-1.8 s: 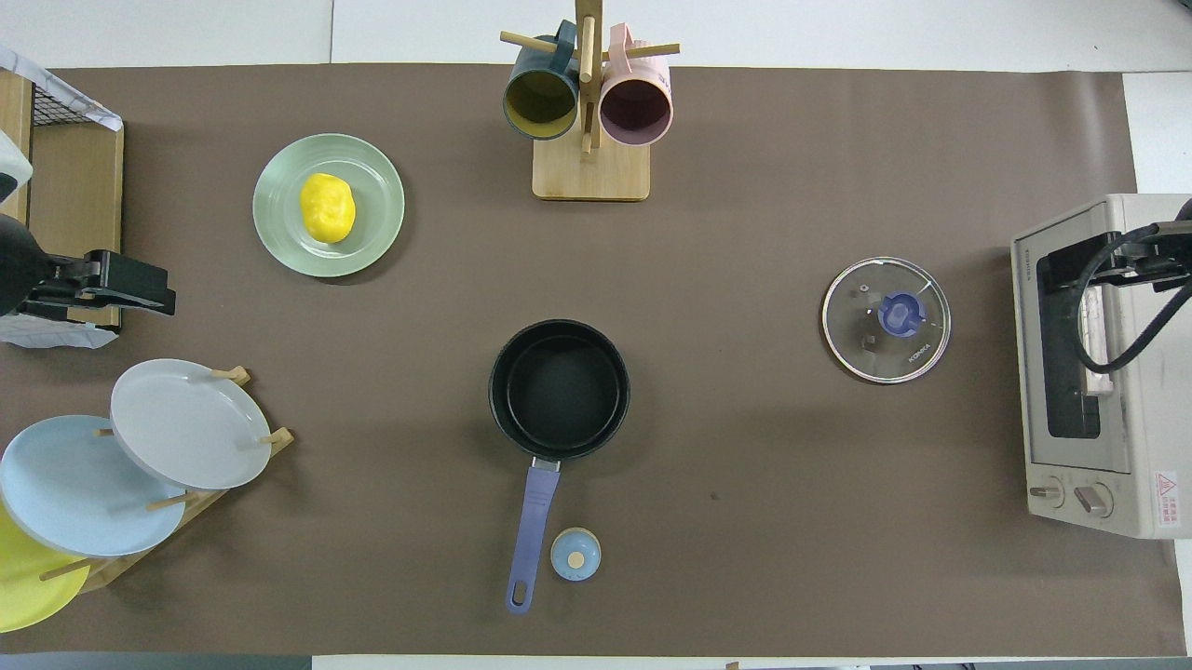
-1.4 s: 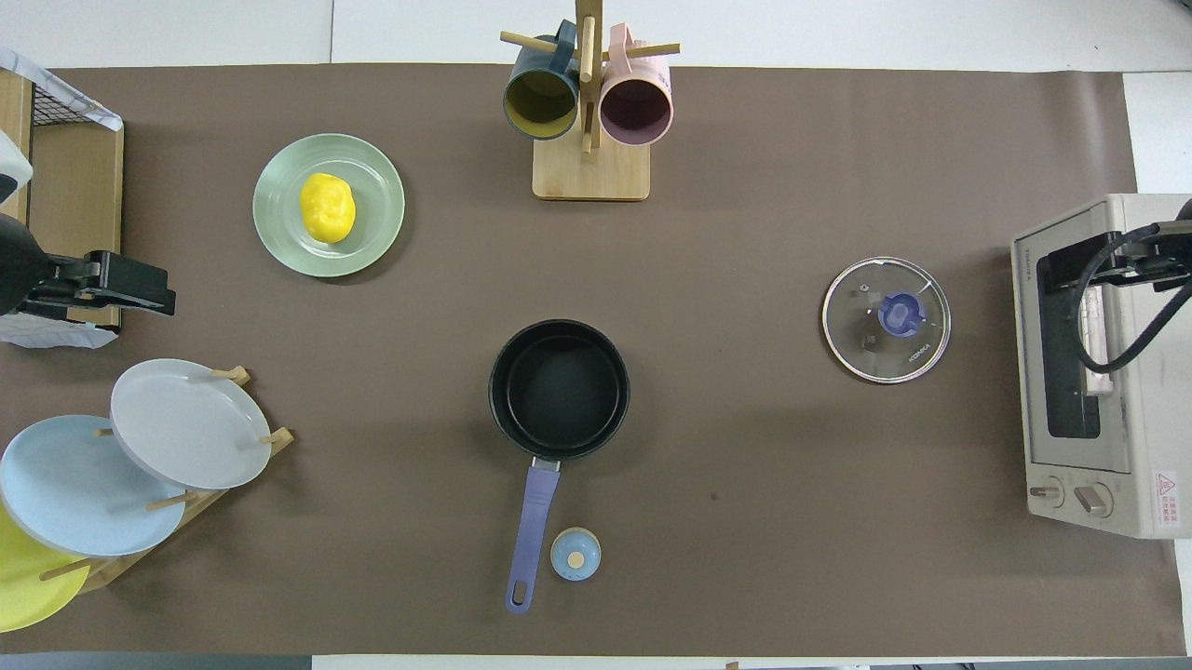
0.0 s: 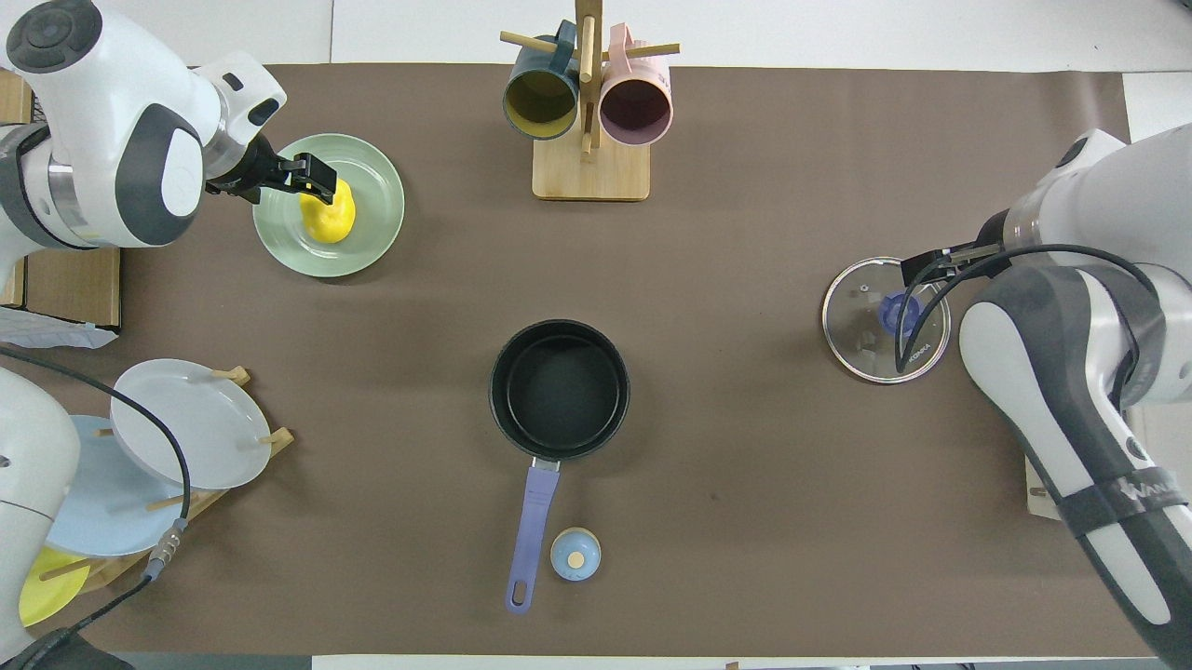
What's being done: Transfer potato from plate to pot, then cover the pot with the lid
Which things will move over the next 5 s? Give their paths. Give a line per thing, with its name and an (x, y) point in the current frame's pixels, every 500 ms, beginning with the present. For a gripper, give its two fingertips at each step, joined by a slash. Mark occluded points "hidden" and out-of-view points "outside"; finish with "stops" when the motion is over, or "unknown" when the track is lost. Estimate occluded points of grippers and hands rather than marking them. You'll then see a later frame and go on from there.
yellow potato: (328, 207) (328, 207) (328, 208) (317, 204) (308, 204) (402, 271) (545, 385) (561, 405) (563, 409) (561, 411) hidden
glass lid with blue knob: (887, 320) (887, 320) (887, 320) (887, 320) (887, 320) (887, 320) (888, 318) (886, 304) (869, 298) (846, 300) (835, 302)
robot's left gripper: (323, 193)/(256, 193) (348, 192)/(284, 190) (353, 200)/(290, 198) (345, 199)/(301, 198) (318, 178)/(266, 188) (487, 289)/(430, 303) (580, 371)/(530, 379) (581, 384)/(534, 391) (584, 388)/(538, 392) (581, 399)/(535, 398) (588, 395)/(521, 393)
robot's right gripper: (986, 263)/(909, 276) (927, 292)/(859, 308) (935, 292)/(870, 309) (927, 301)/(867, 316) (926, 303)/(867, 319) (927, 304)/(871, 318) (919, 307)/(875, 318) (924, 287)/(878, 300) (903, 278)/(851, 293) (878, 282)/(825, 296) (874, 283)/(822, 296)

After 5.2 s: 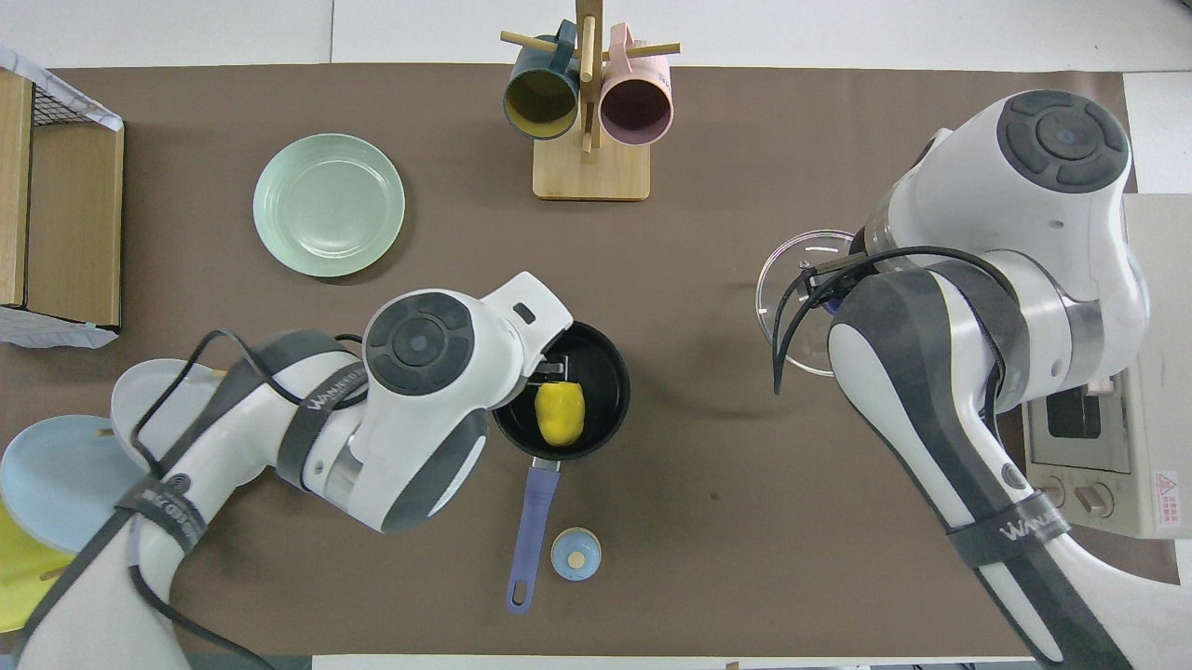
glass lid with blue knob: (831, 303) (803, 309) (646, 341) hidden hidden hidden (561, 369) (560, 370) (559, 380) stops
robot's left gripper: (554, 370)/(482, 370) (353, 288)/(260, 296) (180, 285)/(84, 286) (172, 292)/(73, 292) (168, 309)/(67, 310) (164, 298)/(62, 299) (165, 299)/(63, 301) (159, 286)/(56, 290) stops
robot's right gripper: (867, 285)/(815, 298) (817, 296)/(762, 305) (668, 336)/(609, 335) (554, 378)/(498, 375) (568, 359)/(513, 357) (577, 368)/(524, 368) (585, 378)/(533, 378) (584, 382)/(532, 382) (580, 383)/(529, 383) (580, 384)/(529, 384) (595, 379)/(521, 379)

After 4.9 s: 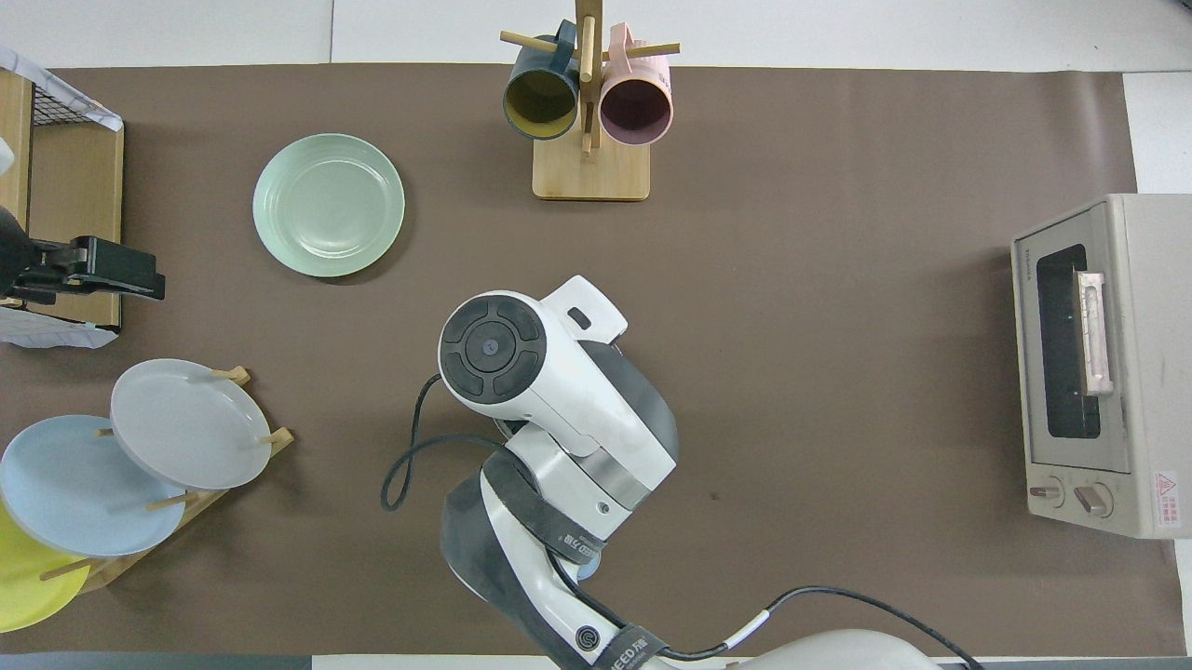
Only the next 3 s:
robot's right gripper: (592, 381)/(522, 380) (646, 342)/(566, 337) (908, 294)/(809, 296) (1082, 314)/(975, 317) (1130, 310)/(1023, 312) (1163, 301)/(1057, 305) (1159, 295)/(1052, 301)

